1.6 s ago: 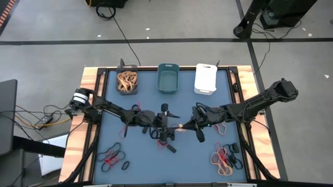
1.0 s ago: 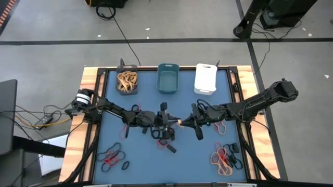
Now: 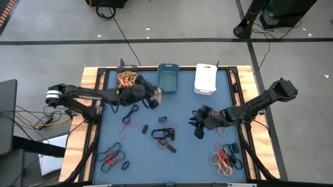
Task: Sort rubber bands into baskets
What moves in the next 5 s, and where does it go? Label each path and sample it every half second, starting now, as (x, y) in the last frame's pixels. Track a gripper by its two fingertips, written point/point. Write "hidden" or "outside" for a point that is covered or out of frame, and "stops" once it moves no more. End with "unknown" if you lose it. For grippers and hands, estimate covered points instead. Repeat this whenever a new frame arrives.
tan rubber band: (159, 95) (145, 83) (133, 75) (132, 77) (128, 81) stops
robot's left gripper: (158, 87)/(158, 87) (141, 66)/(141, 66) (129, 68)/(129, 68) (126, 72)/(127, 73) (125, 67)/(130, 69) (145, 73)/(149, 77) (144, 70)/(148, 74) (141, 68)/(144, 73) (140, 69)/(142, 73) (140, 69)/(142, 73) (140, 72)/(140, 72)

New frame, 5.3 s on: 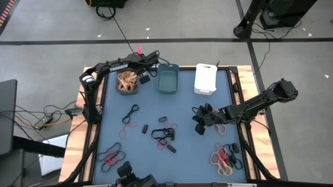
robot's left gripper: (138, 70)/(138, 70) (128, 73)/(128, 73) (123, 77)/(124, 78) (138, 69)/(139, 71) (161, 86)/(163, 89) (167, 104)/(167, 107) (163, 109)/(164, 112) stops
robot's right gripper: (192, 119)/(193, 118) (193, 120)/(193, 119) (192, 116)/(193, 115) (193, 124)/(194, 121) (206, 118)/(207, 116) (217, 121)/(219, 119) (218, 119)/(220, 117) (220, 117)/(222, 115) (219, 119)/(219, 118) (219, 116)/(222, 114) (220, 119)/(222, 117)

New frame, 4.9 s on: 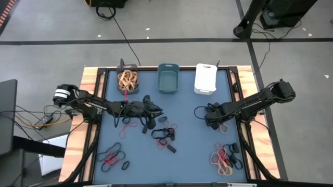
tan rubber band: (222, 124) (219, 123) (195, 121) (186, 118) (188, 116) (189, 117) (186, 120) (184, 118) (179, 114) (172, 108) hidden
thin red rubber band: (218, 125) (216, 124) (198, 124) (189, 122) (190, 120) (186, 123) (183, 126) stops
robot's left gripper: (163, 110)/(164, 113) (164, 109)/(164, 112) (167, 108)/(167, 111) (168, 110)/(168, 116) (178, 112)/(179, 122) (178, 112)/(179, 121) (178, 112)/(179, 121) (186, 111)/(187, 120) (186, 114)/(186, 114) (179, 107)/(179, 107) (159, 83)/(159, 83)
robot's right gripper: (220, 119)/(223, 116) (217, 115)/(217, 115) (195, 115)/(195, 115) (186, 113)/(186, 113) (197, 107)/(197, 107) (192, 113)/(192, 113) (190, 114)/(190, 114) (187, 113)/(187, 113) (188, 113)/(188, 113) (190, 114)/(192, 110) (189, 115)/(192, 110)

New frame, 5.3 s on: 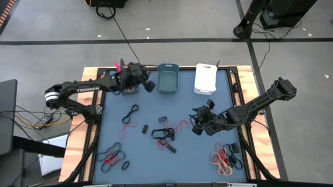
robot's left gripper: (151, 73)/(151, 73) (140, 67)/(140, 67) (134, 76)/(134, 76) (129, 73)/(132, 74) (124, 67)/(130, 68) (124, 70)/(130, 71) (130, 69)/(135, 71) (133, 68)/(138, 70) (134, 69)/(140, 71) (146, 82)/(150, 87) (158, 103)/(160, 110)
robot's right gripper: (190, 115)/(193, 110) (191, 115)/(194, 109) (191, 113)/(194, 108) (190, 111)/(193, 106) (191, 109)/(195, 105) (193, 107)/(196, 103) (192, 99)/(196, 97) (199, 95)/(202, 91) (201, 92)/(204, 89) (214, 101)/(218, 97) (213, 132)/(215, 127)

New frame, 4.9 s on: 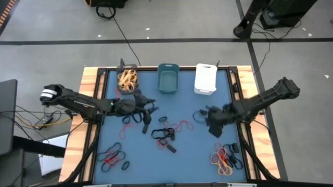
tan rubber band: (221, 164) (221, 164) (221, 164) (216, 160) (207, 151) (190, 129) (185, 126) (183, 126) (181, 125) (176, 121) (161, 102)
robot's left gripper: (156, 101)/(159, 108) (165, 111)/(167, 119) (166, 113)/(168, 120) (167, 113)/(168, 120) (167, 113)/(169, 120) (177, 118)/(179, 124) (182, 117)/(184, 124) (183, 121)/(184, 124) (183, 124)/(183, 124) (183, 124)/(183, 124) (168, 101)/(168, 101)
robot's right gripper: (214, 127)/(217, 123) (216, 151)/(216, 145) (214, 156)/(214, 151) (213, 152)/(213, 152) (200, 136)/(200, 136) (192, 121)/(192, 121) (185, 119)/(185, 119) (183, 120)/(183, 120) (186, 117)/(186, 117) (185, 117)/(186, 117) (184, 124)/(186, 120)

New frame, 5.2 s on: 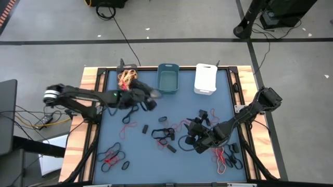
tan rubber band: (156, 94) (137, 81) (132, 78) (130, 79) (129, 79) stops
robot's left gripper: (154, 89)/(154, 89) (134, 73)/(134, 73) (124, 73)/(124, 73) (122, 72)/(126, 74) (125, 73)/(131, 76) (143, 82)/(147, 86) (158, 103)/(160, 109) (165, 116)/(166, 122) (170, 118)/(171, 124) (175, 119)/(175, 126) (177, 123)/(177, 129)
robot's right gripper: (185, 124)/(187, 119) (184, 123)/(187, 118) (184, 124)/(187, 119) (184, 123)/(186, 119) (184, 123)/(186, 119) (198, 128)/(200, 123) (214, 139)/(216, 134) (221, 147)/(223, 143) (225, 147)/(227, 143) (224, 150)/(226, 146) (222, 150)/(225, 146)

